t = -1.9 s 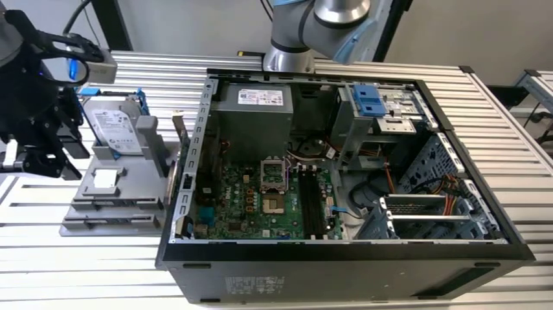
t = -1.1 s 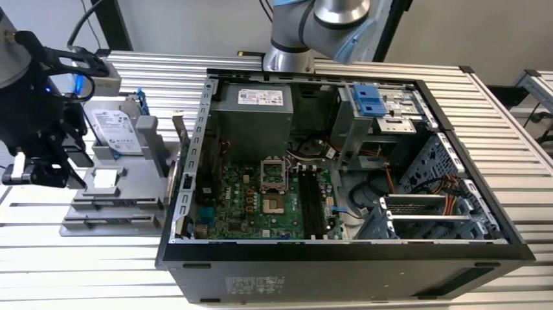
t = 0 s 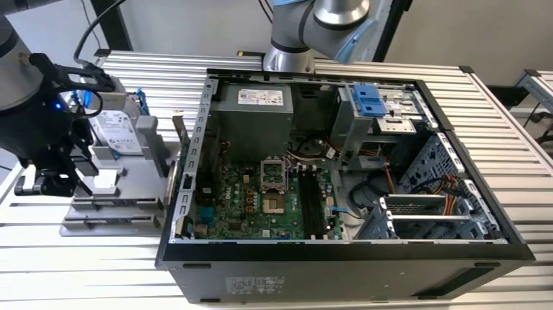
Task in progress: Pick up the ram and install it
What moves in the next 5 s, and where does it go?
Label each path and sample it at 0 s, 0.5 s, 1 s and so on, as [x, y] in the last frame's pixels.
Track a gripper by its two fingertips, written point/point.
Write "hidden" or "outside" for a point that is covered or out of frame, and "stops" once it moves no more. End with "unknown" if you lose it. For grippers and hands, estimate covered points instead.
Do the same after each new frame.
gripper: [91, 155]/[73, 206] [94, 158]/[76, 210] [96, 162]/[79, 213] [98, 166]/[81, 217] [100, 169]/[85, 220] [103, 173]/[88, 223] [106, 177]/[91, 227] [107, 182]/[93, 232] [109, 186]/[95, 236] [113, 189]/[96, 238] [115, 192]/[98, 241]

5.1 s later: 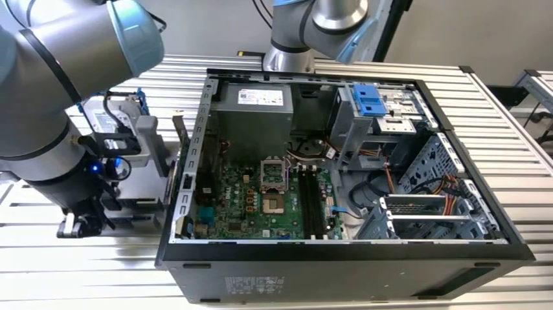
RAM stick: [111, 221] [111, 221] [111, 221] [111, 221] [105, 215] [99, 209] [94, 201] [89, 194] [84, 187] [79, 179] [72, 168]
gripper: [115, 193]/[99, 241] [116, 194]/[100, 243] [112, 217]/[110, 223] [112, 221]/[112, 221] [110, 218]/[110, 218] [105, 211]/[105, 211] [100, 204]/[100, 204] [95, 197]/[95, 197] [89, 188]/[89, 188] [83, 181]/[83, 181] [77, 171]/[77, 171]

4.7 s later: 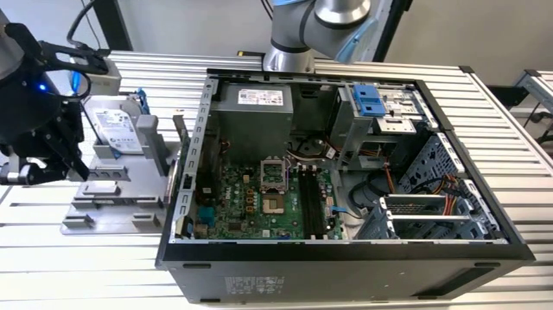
RAM stick: [76, 174] [69, 165] [63, 155] [57, 146] [71, 146] [86, 146] [100, 146] [115, 146] [136, 146] [155, 146] [172, 146]
gripper: [81, 178]/[81, 178] [74, 167]/[74, 167] [67, 154]/[67, 154] [61, 146]/[61, 146] [65, 145]/[65, 145] [84, 146]/[84, 146] [103, 146]/[103, 146] [120, 146]/[120, 146] [138, 146]/[138, 146] [157, 146]/[157, 146] [175, 147]/[175, 147]

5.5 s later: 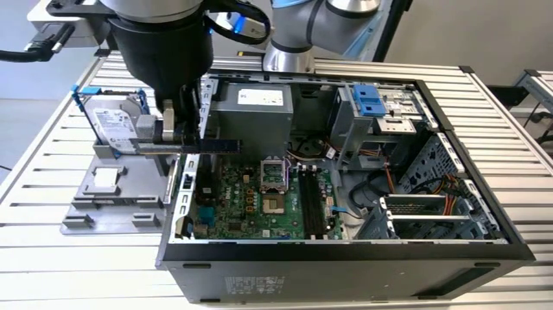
RAM stick: [187, 146] [201, 146] [216, 146] [229, 146] [243, 146] [259, 146] [275, 146] [290, 146] [312, 146] [330, 145] [341, 142]
gripper: [193, 147]/[193, 147] [206, 147]/[206, 147] [218, 147]/[218, 147] [230, 147]/[230, 147] [245, 148]/[245, 148] [261, 148]/[261, 148] [277, 148]/[277, 148] [295, 148]/[295, 148] [312, 147]/[312, 147] [329, 147]/[329, 147] [345, 146]/[345, 146]

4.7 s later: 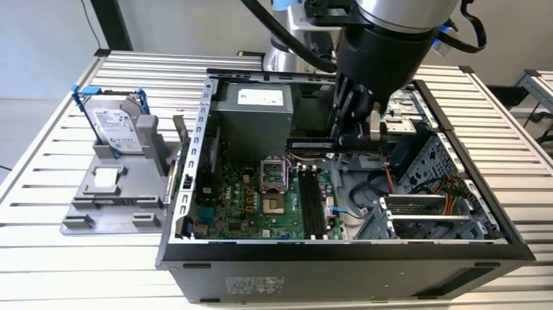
RAM stick: [337, 145] [343, 140] [347, 136] [347, 135] stops
gripper: [335, 147]/[335, 147] [349, 145]/[349, 145] [348, 137]/[348, 137] [350, 135]/[350, 135] stops

